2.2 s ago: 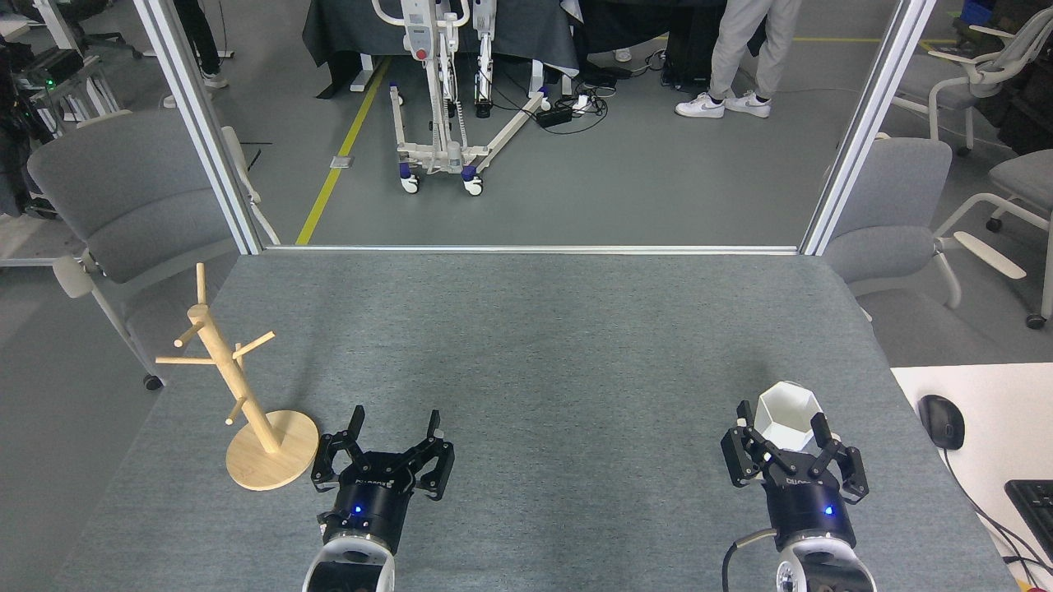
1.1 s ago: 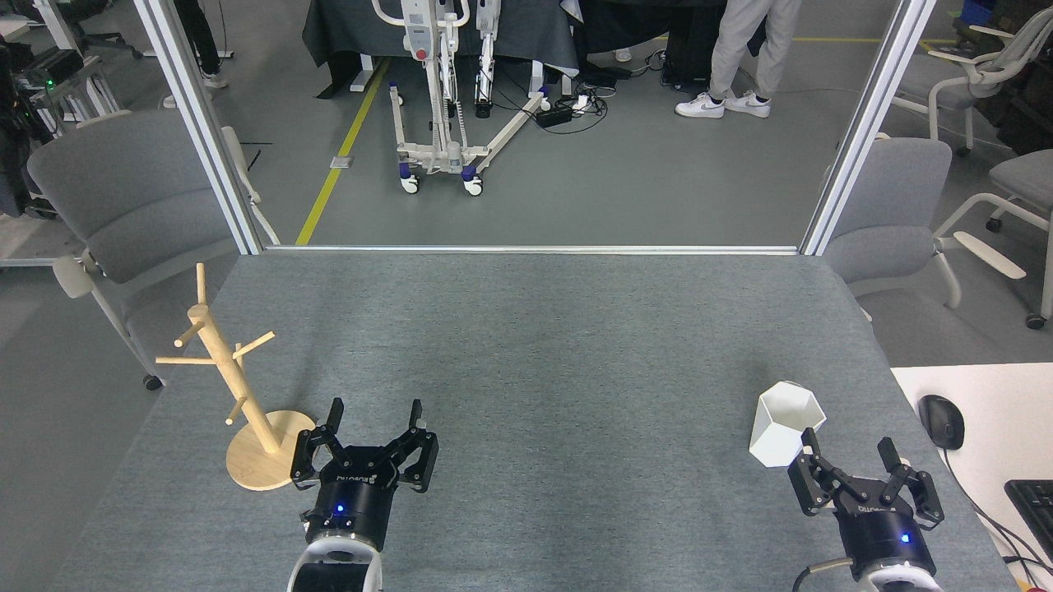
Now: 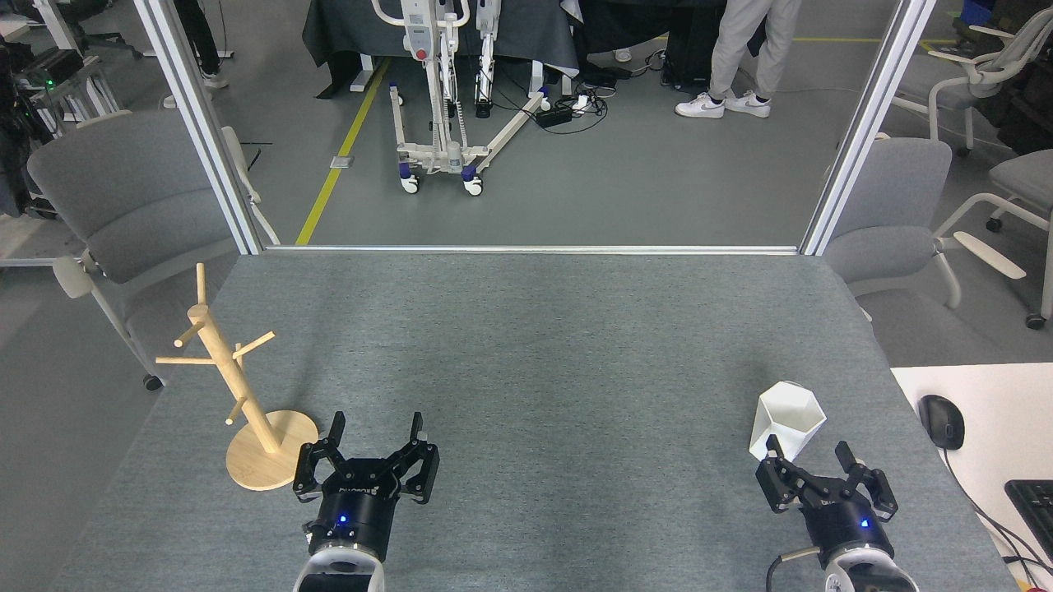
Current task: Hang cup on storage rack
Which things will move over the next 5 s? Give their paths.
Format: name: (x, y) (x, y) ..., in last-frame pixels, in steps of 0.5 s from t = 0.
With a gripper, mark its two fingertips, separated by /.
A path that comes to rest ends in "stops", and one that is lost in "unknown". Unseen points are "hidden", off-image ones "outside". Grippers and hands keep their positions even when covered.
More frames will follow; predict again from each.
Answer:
robot's left gripper: (333, 410)/(405, 408) (335, 416)/(407, 414) (339, 423)/(409, 421) (343, 426)/(413, 424) (346, 424)/(415, 423) (349, 427)/(418, 425) (349, 427)/(417, 425) (348, 427)/(416, 425) (346, 426)/(415, 425) (348, 420)/(417, 418) (351, 379)/(421, 380)
robot's right gripper: (835, 446)/(772, 442) (823, 438)/(760, 436) (816, 427)/(753, 427) (818, 426)/(755, 428) (826, 424)/(763, 426) (827, 419)/(765, 421) (819, 415)/(758, 417) (816, 412)/(755, 413) (819, 409)/(758, 410) (814, 408)/(758, 409) (795, 405)/(767, 405)

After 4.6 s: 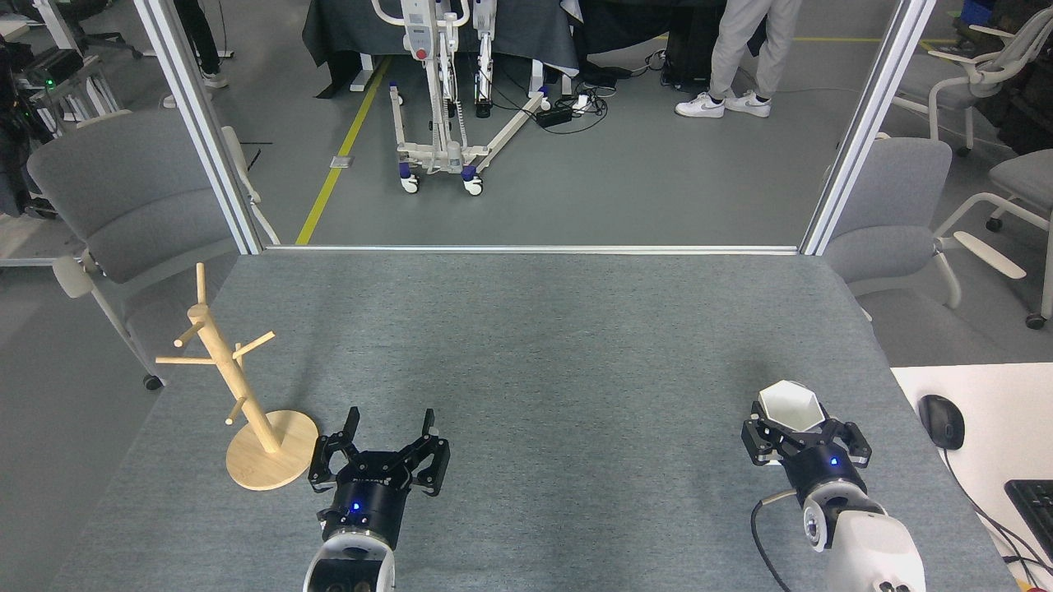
white hexagonal cup: (785, 421) (787, 412) (817, 368) (803, 331) (729, 321) (692, 320) (670, 335) (656, 344) (654, 338) (640, 341) (633, 344)
robot's left gripper: (348, 406)/(418, 405) (350, 387)/(421, 388) (375, 392)/(444, 399) (508, 392)/(571, 431) (586, 396)/(642, 448) (585, 360)/(639, 408) (589, 325)/(643, 372) (596, 346)/(646, 394) (609, 359)/(655, 411) (608, 344)/(656, 395) (613, 329)/(656, 375)
robot's right gripper: (808, 407)/(759, 407) (792, 404)/(770, 404) (821, 346)/(803, 346) (835, 316)/(818, 314) (734, 302)/(722, 300) (697, 303)/(685, 300) (663, 323)/(651, 321) (662, 332)/(650, 331) (660, 324)/(650, 322) (643, 326)/(634, 324) (634, 328)/(626, 326)

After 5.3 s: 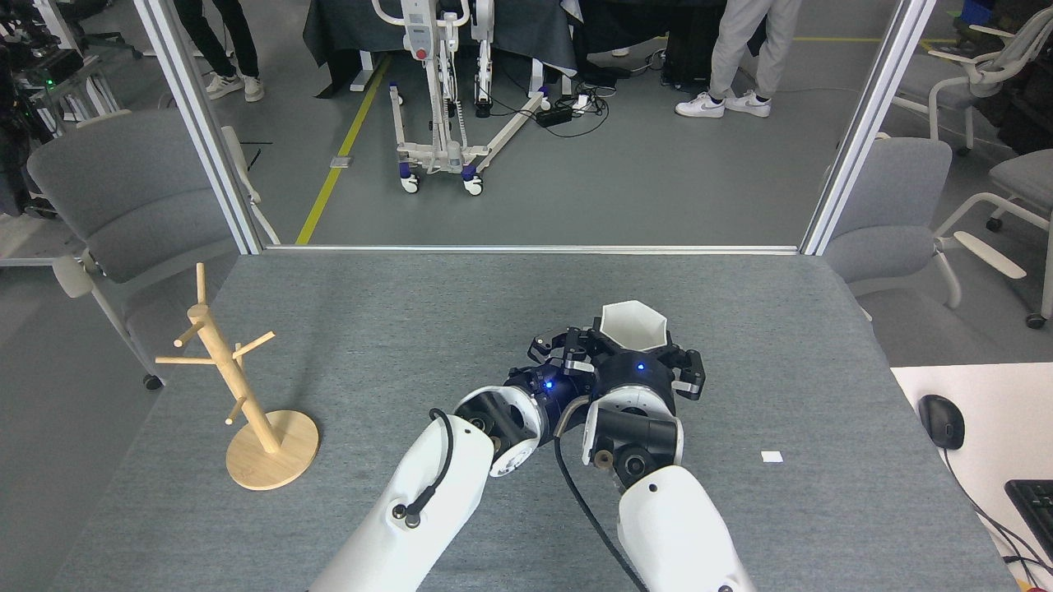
white hexagonal cup: (630, 345) (630, 345) (629, 349) (620, 369) (563, 409) (423, 450) (261, 496) (112, 496) (77, 432) (108, 395) (135, 387)
robot's left gripper: (626, 341)/(643, 358) (632, 353)/(632, 353) (630, 358)/(630, 358) (623, 368)/(623, 368) (580, 404)/(580, 404) (447, 457)/(447, 457) (294, 507)/(294, 507) (119, 491)/(119, 491) (87, 424)/(87, 424) (122, 397)/(122, 397) (140, 388)/(140, 388)
robot's right gripper: (633, 330)/(626, 329) (630, 330)/(623, 329) (665, 340)/(591, 329) (668, 320)/(594, 307) (742, 252)/(672, 225) (870, 323)/(804, 302) (865, 380)/(798, 367) (847, 454)/(773, 449) (833, 495)/(764, 489) (824, 458)/(755, 453) (817, 439)/(749, 435)

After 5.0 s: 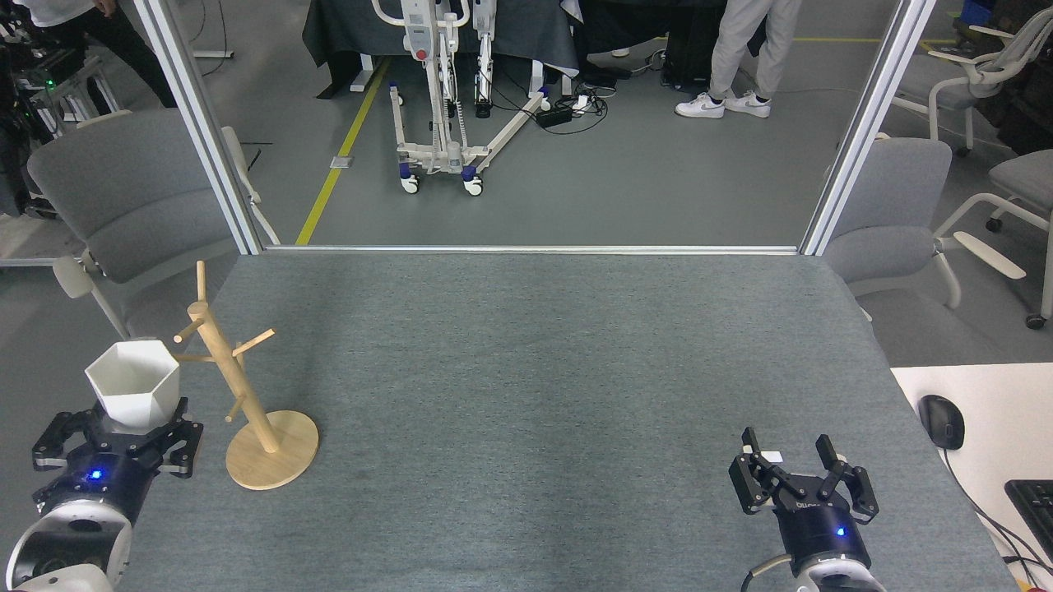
white hexagonal cup: (137, 386) (150, 398) (163, 399) (166, 397) (161, 398) (151, 399) (143, 396) (144, 392) (154, 389) (176, 391) (192, 398)
robot's left gripper: (140, 388)/(140, 388) (149, 398)/(149, 398) (165, 406)/(165, 406) (175, 398)/(175, 398) (164, 407)/(164, 407) (156, 405)/(156, 405) (147, 399)/(147, 399) (150, 404)/(150, 404) (144, 399)/(144, 399) (170, 400)/(170, 400) (141, 400)/(213, 418)
robot's right gripper: (817, 439)/(749, 435) (817, 423)/(748, 420) (819, 425)/(751, 422) (810, 430)/(744, 426) (809, 428)/(743, 424) (804, 413)/(739, 409) (797, 408)/(733, 402) (794, 407)/(730, 402) stops

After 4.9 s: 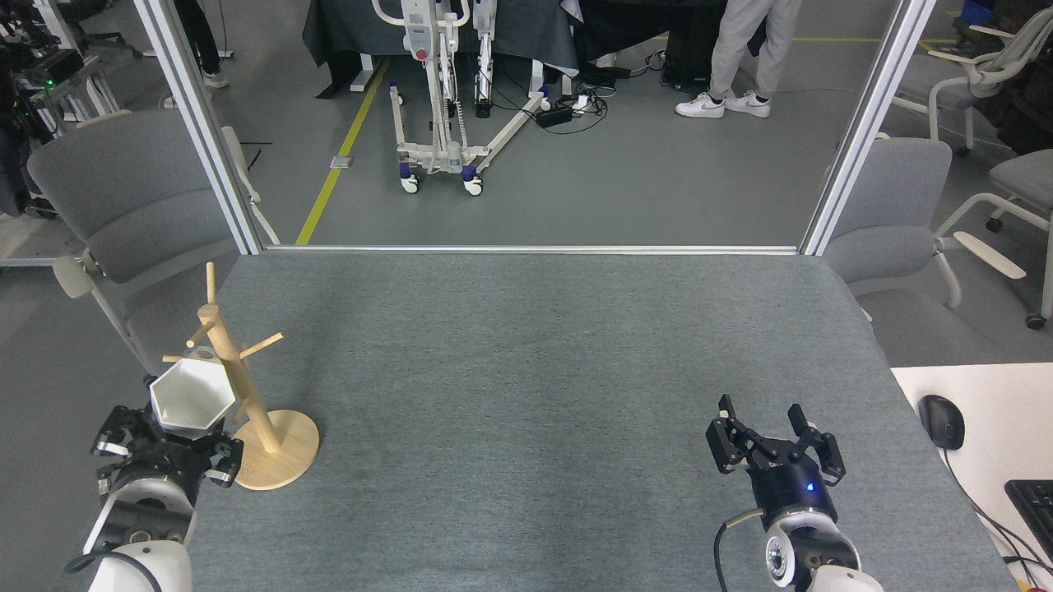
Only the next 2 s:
robot's left gripper: (144, 398)/(212, 417) (150, 418)/(222, 437) (194, 449)/(262, 465) (365, 408)/(427, 425) (425, 353)/(492, 366)
robot's right gripper: (788, 408)/(725, 402) (789, 409)/(726, 404) (783, 415)/(720, 411) (781, 411)/(718, 408) (782, 363)/(717, 359)

